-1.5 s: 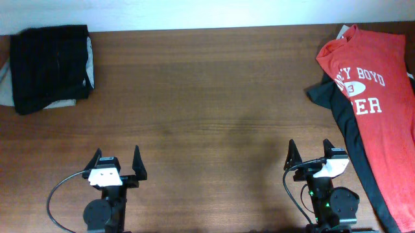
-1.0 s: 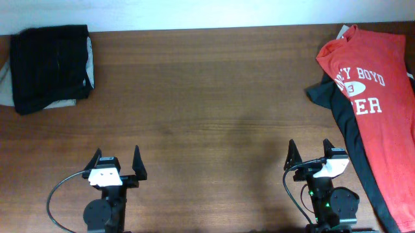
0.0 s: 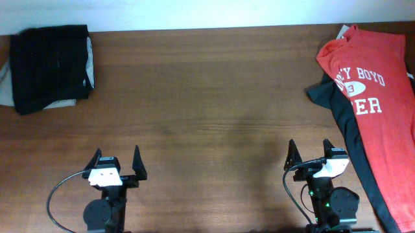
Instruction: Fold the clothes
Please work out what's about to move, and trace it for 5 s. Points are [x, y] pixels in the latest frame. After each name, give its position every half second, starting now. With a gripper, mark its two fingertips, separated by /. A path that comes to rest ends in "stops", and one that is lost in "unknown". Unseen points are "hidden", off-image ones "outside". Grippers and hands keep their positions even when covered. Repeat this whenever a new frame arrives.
red T-shirt: [381, 110] [381, 110] [381, 110] [381, 110] [381, 110] [381, 110] [381, 110] [252, 92] [200, 98] stops
robot's right gripper: [292, 141]/[324, 140] [280, 144]/[298, 141] [302, 100]/[332, 103] [330, 47]/[362, 57] [393, 58]/outside [398, 101]/[413, 105] [410, 95]/[410, 95] [180, 70]/[186, 66] [251, 71]/[279, 77] [269, 67]/[297, 75] [269, 67]/[297, 75]

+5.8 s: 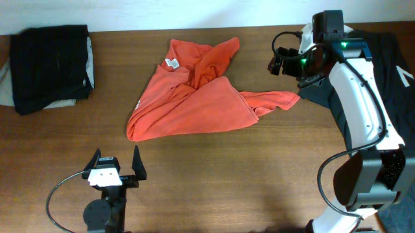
red T-shirt: [200, 98] [200, 98] [200, 98] [200, 98] [200, 96] [202, 93] [206, 99] [215, 117] [215, 119] [215, 120] [211, 122]
robot's left gripper: [99, 150]/[134, 147] [99, 150]/[134, 147] [99, 150]/[134, 147] [99, 150]/[134, 147] [99, 150]/[134, 147] [99, 150]/[134, 147] [99, 150]/[134, 147] [99, 150]/[134, 147] [125, 139]/[159, 152] [163, 104]/[189, 115] [153, 110]/[165, 114]
robot's right gripper: [269, 67]/[297, 75] [269, 67]/[297, 75] [269, 67]/[297, 75] [266, 59]/[293, 68] [214, 73]/[232, 73] [220, 75]/[220, 75] [241, 93]/[241, 93] [267, 183]/[270, 183] [266, 148]/[297, 162] [279, 142]/[308, 157] [279, 142]/[308, 157]

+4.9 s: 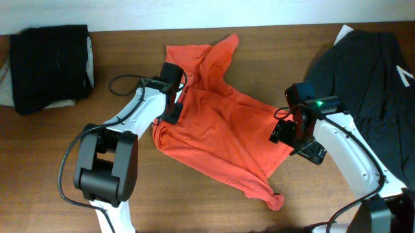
red T-shirt: [215, 122] [195, 123] [184, 124] [206, 111] [238, 92] [238, 94] [208, 107] [200, 110] stops
robot's left gripper: [157, 110]/[172, 116] [103, 116]/[108, 116] [106, 120]/[136, 113] [106, 120]/[136, 114] [122, 115]/[150, 109] [170, 106]/[197, 108] [120, 128]/[124, 127] [130, 144]/[153, 138] [140, 145]/[155, 133] [140, 142]/[140, 142] [119, 166]/[119, 166]
robot's right gripper: [279, 142]/[308, 157] [279, 142]/[308, 158] [260, 121]/[281, 129] [277, 116]/[277, 116] [325, 29]/[354, 46] [292, 78]/[322, 93] [275, 108]/[304, 119] [268, 124]/[294, 136] [267, 124]/[294, 136] [267, 124]/[293, 135] [272, 144]/[301, 156]

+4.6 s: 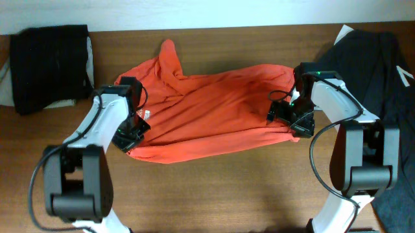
red T-shirt: [200, 110] [199, 111] [198, 113] [196, 114] [196, 115] [196, 115] [197, 118] [198, 123] [199, 127] [203, 132] [208, 138]
robot's left gripper: [134, 147]/[134, 147] [119, 170]/[119, 170] [117, 170]/[117, 170] [115, 170]/[115, 170] [114, 171]/[114, 171] [113, 174]/[113, 174] [86, 187]/[104, 168] [133, 196]/[154, 179] [141, 192]/[156, 183] [125, 189]/[125, 189] [124, 186]/[124, 186]
robot's right gripper: [267, 124]/[294, 135] [271, 142]/[299, 152] [270, 144]/[289, 145] [271, 148]/[286, 148] [267, 143]/[281, 143] [279, 151]/[280, 151] [300, 133]/[300, 133] [300, 132]/[301, 132] [299, 132]/[299, 132] [301, 139]/[303, 140] [298, 164]/[317, 176]

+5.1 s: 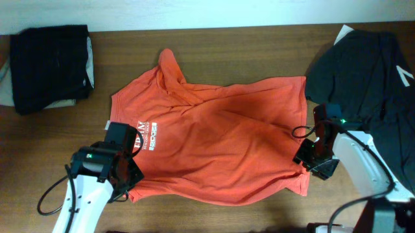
robot's left gripper: [124, 185]/[124, 185] [124, 185]/[124, 185] [115, 177]/[115, 177] [112, 166]/[112, 166] [107, 136]/[120, 123] [135, 160]/[135, 160] [114, 182]/[114, 182] [149, 112]/[170, 101] [138, 103]/[149, 96] [144, 93]/[144, 93] [138, 91]/[138, 91]
robot's right gripper: [298, 164]/[313, 174] [298, 177]/[306, 182] [314, 170]/[315, 170] [329, 160]/[329, 160] [301, 136]/[311, 142] [294, 160]/[298, 162] [317, 163]/[317, 163] [284, 126]/[314, 140] [285, 127]/[315, 141] [282, 110]/[307, 122] [273, 74]/[298, 75]

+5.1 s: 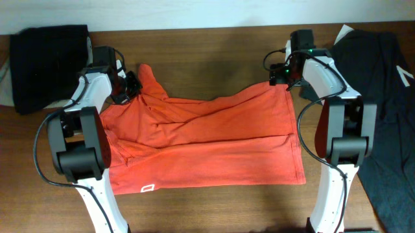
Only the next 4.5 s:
red T-shirt: [200, 140] [198, 138] [198, 133] [198, 125] [198, 125] [198, 126] [193, 137] [189, 144] [197, 146] [198, 146]
robot's left gripper: [137, 91]/[137, 91] [133, 88]/[133, 88] [124, 81]/[124, 81] [120, 87]/[125, 84] [130, 84]/[132, 82] [114, 85]/[114, 85] [108, 118]/[108, 118] [108, 163]/[108, 163] [103, 165]/[107, 162] [156, 148]/[156, 148]
robot's right gripper: [272, 79]/[295, 80] [275, 78]/[286, 78] [298, 71]/[298, 71] [297, 73]/[297, 73] [297, 73]/[297, 73] [307, 66]/[307, 67] [314, 95]/[314, 95] [310, 134]/[310, 134] [309, 134]/[337, 146] [284, 140]/[285, 140]

